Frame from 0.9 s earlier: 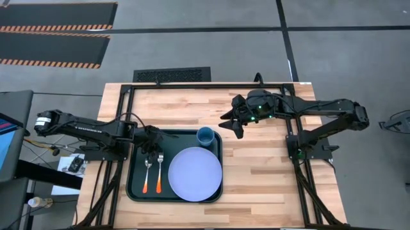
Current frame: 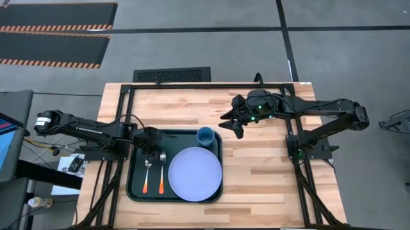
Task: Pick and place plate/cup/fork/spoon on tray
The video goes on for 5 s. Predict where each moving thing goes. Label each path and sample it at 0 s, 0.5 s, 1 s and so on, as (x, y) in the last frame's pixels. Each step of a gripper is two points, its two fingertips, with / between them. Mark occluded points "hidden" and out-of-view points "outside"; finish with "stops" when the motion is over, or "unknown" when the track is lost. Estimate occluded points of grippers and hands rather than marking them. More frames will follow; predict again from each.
robot's left gripper: (161, 150)/(162, 152) (165, 141)/(166, 143) (150, 109)/(151, 112) (149, 126)/(148, 129) (160, 136)/(159, 139) (161, 133)/(160, 135) stops
robot's right gripper: (218, 126)/(220, 118) (228, 108)/(228, 100) (266, 97)/(266, 87) (267, 115)/(265, 107) (262, 128)/(260, 120) (260, 131)/(257, 123) (254, 136)/(253, 128) (253, 140)/(252, 133) stops

